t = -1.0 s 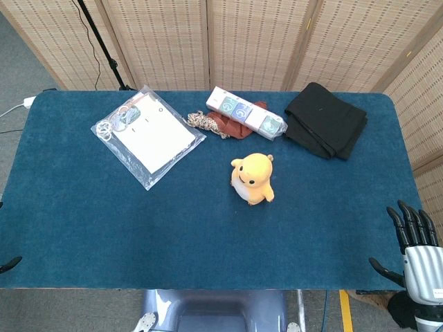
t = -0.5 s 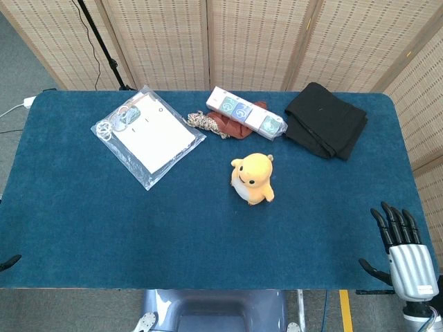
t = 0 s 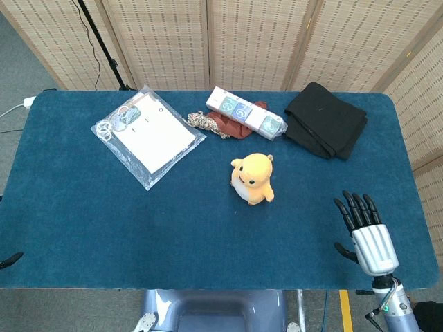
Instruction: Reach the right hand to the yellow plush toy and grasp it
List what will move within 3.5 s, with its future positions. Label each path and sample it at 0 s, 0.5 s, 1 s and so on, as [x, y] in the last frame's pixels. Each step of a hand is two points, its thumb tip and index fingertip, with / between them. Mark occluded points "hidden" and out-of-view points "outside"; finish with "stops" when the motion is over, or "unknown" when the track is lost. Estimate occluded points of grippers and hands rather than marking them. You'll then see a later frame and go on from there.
right hand: [335, 243]/[334, 199] [311, 228]/[307, 192] [294, 220]/[287, 191] [279, 214]/[278, 190] [270, 212]/[275, 194] [269, 210]/[275, 194] [269, 204]/[274, 192] [267, 199]/[271, 192]

